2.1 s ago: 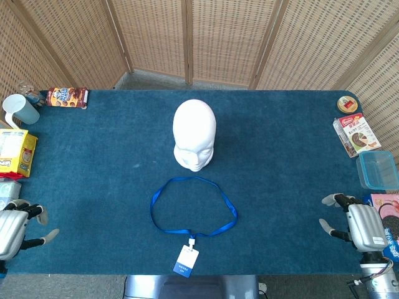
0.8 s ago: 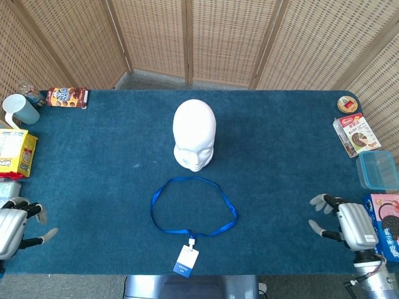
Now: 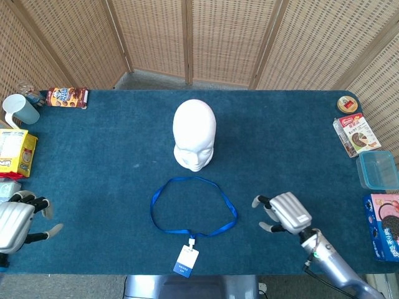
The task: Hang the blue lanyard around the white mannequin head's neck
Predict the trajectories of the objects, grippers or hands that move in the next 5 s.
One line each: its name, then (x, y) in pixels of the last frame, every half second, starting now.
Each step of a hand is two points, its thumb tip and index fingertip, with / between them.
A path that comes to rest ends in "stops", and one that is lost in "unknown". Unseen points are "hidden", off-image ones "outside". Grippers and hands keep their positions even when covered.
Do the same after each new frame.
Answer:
left hand: (62, 226)/(51, 217) (65, 225)/(54, 217) (67, 225)/(56, 217) (68, 225)/(58, 217) (69, 225)/(58, 217) (69, 225)/(59, 217) (68, 225)/(58, 218) (68, 226)/(57, 218) (67, 226)/(57, 218) (68, 226)/(58, 217) (82, 217)/(76, 207)
right hand: (260, 224)/(253, 206) (244, 222)/(238, 209) (238, 221)/(231, 212) (238, 222)/(231, 214) (238, 222)/(232, 215) (237, 222)/(232, 216) (236, 222)/(233, 216) (236, 221)/(233, 217) stops

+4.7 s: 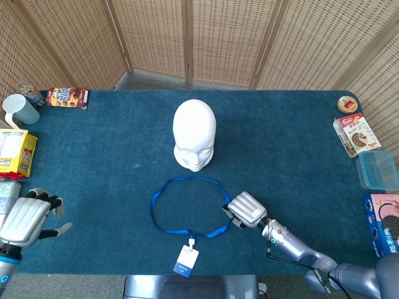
left hand: (72, 224)/(62, 216) (89, 213)/(85, 202) (117, 208)/(123, 201) (133, 207)/(140, 202) (143, 206)/(149, 202) (152, 206)/(158, 203) (157, 205)/(163, 202) (158, 203)/(164, 200) (158, 203)/(164, 199) (160, 201)/(167, 198) (161, 201)/(167, 198)

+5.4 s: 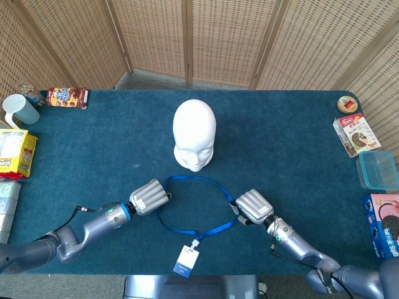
blue lanyard with badge: (194, 221) (195, 221) (195, 221) (195, 221) (195, 220) (198, 206) (198, 186) (193, 175) (191, 160) (192, 149) (193, 141)
left hand: (162, 201)/(167, 199) (164, 202)/(169, 199) (163, 201)/(168, 199) (159, 198)/(164, 195) (155, 194)/(160, 189) (156, 186)/(160, 182) (153, 171)/(156, 166) (147, 153)/(150, 147) (148, 136)/(151, 130) (152, 121)/(155, 116) (156, 108)/(159, 103)
right hand: (238, 216)/(237, 214) (239, 216)/(238, 214) (239, 216)/(238, 213) (238, 214)/(237, 210) (236, 210)/(235, 206) (237, 199)/(236, 195) (237, 185)/(236, 181) (235, 169)/(234, 164) (228, 151)/(228, 146) (222, 134)/(222, 129) (217, 117)/(216, 112)

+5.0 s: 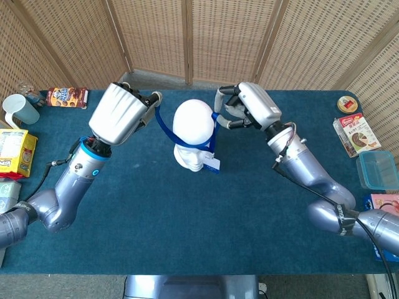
blue lanyard with badge: (193, 141) (193, 128) (193, 127) (194, 125) (194, 124) (195, 128) (197, 126) (195, 117) (193, 110) stops
left hand: (156, 108)/(159, 103) (156, 93)/(160, 87) (160, 94)/(164, 88) (163, 89)/(167, 83) (163, 87)/(166, 80) (163, 96)/(167, 90) (159, 94)/(163, 89) (155, 85)/(159, 79) (152, 80)/(156, 74) (154, 90)/(157, 83) (154, 94)/(158, 88)
right hand: (217, 117)/(216, 112) (213, 102)/(213, 97) (210, 99)/(210, 94) (210, 96)/(209, 90) (210, 95)/(210, 89) (215, 97)/(215, 92) (218, 94)/(218, 89) (222, 87)/(223, 82) (225, 83)/(225, 78) (227, 87)/(228, 82) (230, 91)/(230, 85)

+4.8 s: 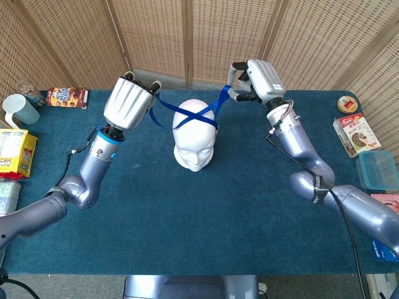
blue lanyard with badge: (194, 113) (195, 109) (198, 111) (199, 113) (198, 116) (198, 118) (198, 119) stops
left hand: (155, 98)/(159, 92) (151, 88)/(155, 82) (155, 100)/(159, 94) (154, 106)/(158, 101) (152, 110)/(155, 106) (150, 115)/(154, 110) (149, 119)/(152, 115) (149, 123)/(151, 117) (150, 123)/(153, 118) stops
right hand: (229, 90)/(229, 85) (231, 91)/(232, 86) (236, 93)/(236, 87) (240, 98)/(240, 93) (240, 107)/(241, 102) (241, 114)/(242, 109) (242, 118)/(243, 113) (243, 122)/(244, 117) (244, 123)/(244, 118) stops

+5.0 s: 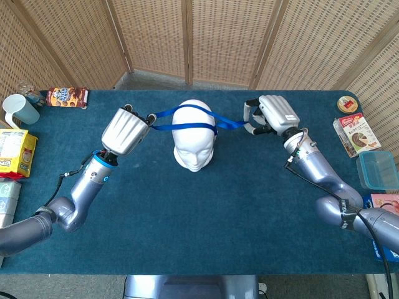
blue lanyard with badge: (198, 121) (198, 122) (198, 122) (192, 123) (192, 133) (199, 147) (196, 166) stops
left hand: (150, 125)/(154, 120) (150, 126)/(153, 120) (149, 126)/(152, 120) (148, 126)/(152, 120) (148, 132)/(151, 123) (150, 143)/(146, 129) (147, 145)/(139, 130) (136, 147)/(126, 131) (112, 159)/(101, 143) (83, 184)/(73, 169) (64, 216)/(53, 203)
right hand: (245, 125)/(246, 120) (244, 126)/(245, 122) (243, 130)/(243, 123) (243, 132)/(238, 113) (245, 132)/(239, 112) (246, 131)/(240, 111) (247, 131)/(242, 111) (256, 133)/(252, 113) (274, 146)/(271, 127) (294, 171)/(293, 155) (314, 200)/(315, 185)

